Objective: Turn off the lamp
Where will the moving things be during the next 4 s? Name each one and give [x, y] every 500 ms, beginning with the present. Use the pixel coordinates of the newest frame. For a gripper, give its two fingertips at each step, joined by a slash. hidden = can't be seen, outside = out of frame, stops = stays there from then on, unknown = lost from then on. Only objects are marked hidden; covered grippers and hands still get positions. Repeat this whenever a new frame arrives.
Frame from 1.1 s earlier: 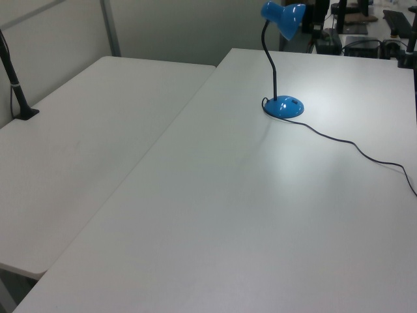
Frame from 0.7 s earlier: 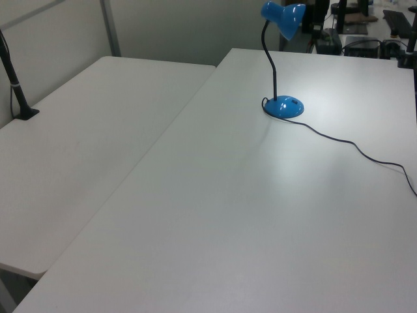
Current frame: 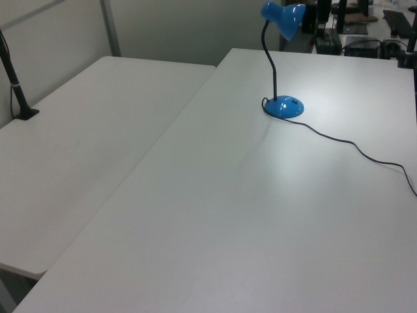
gripper: [320, 28]/[320, 37] [333, 46]/[338, 54] [321, 76]/[321, 77] [304, 94]/[304, 95] [298, 102]/[298, 102] [300, 106]/[300, 106] [342, 89]/[342, 89] [355, 38]/[355, 41] [328, 21]/[323, 29]

